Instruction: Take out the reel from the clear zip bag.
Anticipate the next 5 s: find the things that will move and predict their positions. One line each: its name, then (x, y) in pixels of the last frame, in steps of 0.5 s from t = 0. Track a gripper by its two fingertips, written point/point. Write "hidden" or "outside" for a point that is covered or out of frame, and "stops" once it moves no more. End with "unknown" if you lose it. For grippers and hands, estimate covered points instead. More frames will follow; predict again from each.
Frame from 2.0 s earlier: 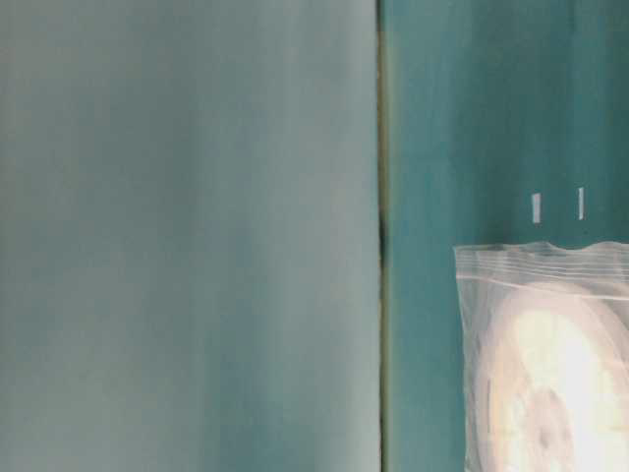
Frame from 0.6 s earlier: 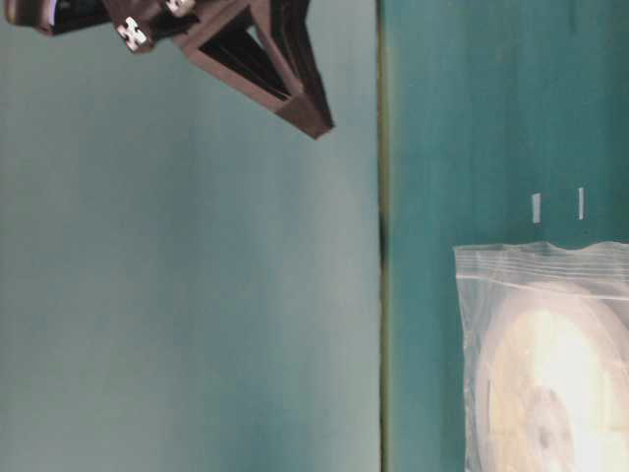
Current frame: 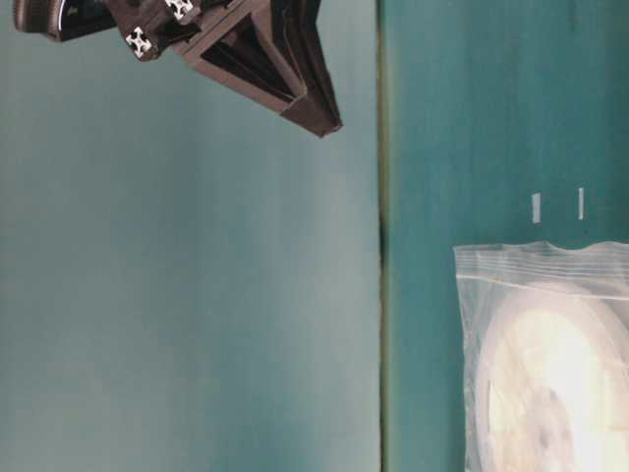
black robot gripper: (327, 134)/(338, 126) (343, 151)/(371, 124) (344, 155)/(371, 126) (342, 155)/(370, 127) (343, 155)/(370, 126) (358, 162)/(384, 130) (430, 206)/(455, 159) (492, 249)/(517, 189) (500, 283)/(524, 224) (507, 317)/(537, 262) (513, 346)/(546, 293)

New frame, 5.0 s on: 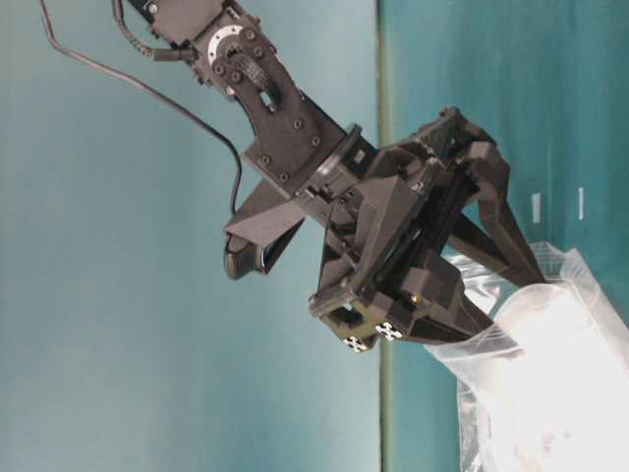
white component reel: (548, 438) (550, 445) (553, 448) (555, 432) (553, 381) (553, 296) (553, 221) (550, 171) (549, 125) (550, 80) (551, 51)
black robot gripper: (513, 347)/(546, 294) (516, 352)/(550, 303) (521, 353)/(542, 316) (536, 316)/(541, 302) (540, 259)/(542, 245) (541, 179)/(544, 165) (540, 107)/(543, 93) (535, 60)/(538, 47) (530, 16)/(533, 7) outside outside

